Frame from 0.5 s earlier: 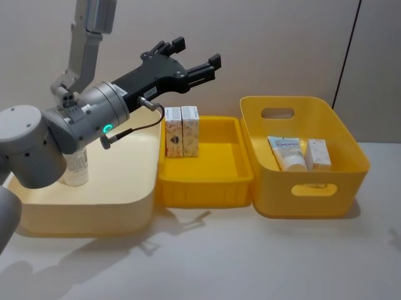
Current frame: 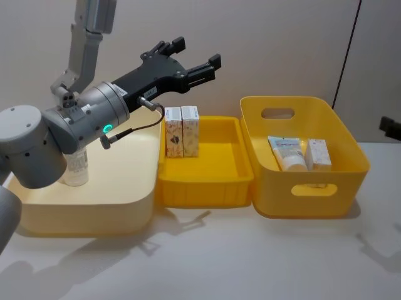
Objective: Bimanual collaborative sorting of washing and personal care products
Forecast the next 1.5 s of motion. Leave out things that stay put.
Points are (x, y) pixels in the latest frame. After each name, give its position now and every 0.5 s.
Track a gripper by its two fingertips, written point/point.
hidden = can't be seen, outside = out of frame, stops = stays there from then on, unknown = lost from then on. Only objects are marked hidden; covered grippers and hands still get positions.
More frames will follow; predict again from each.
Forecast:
robot's left gripper: (184, 36)/(219, 54) (184, 36)/(219, 54) (184, 36)/(219, 54) (173, 54)/(209, 72)
robot's right gripper: (383, 124)/outside (349, 128)/(384, 114) (318, 145)/(346, 122) (291, 173)/(309, 141)

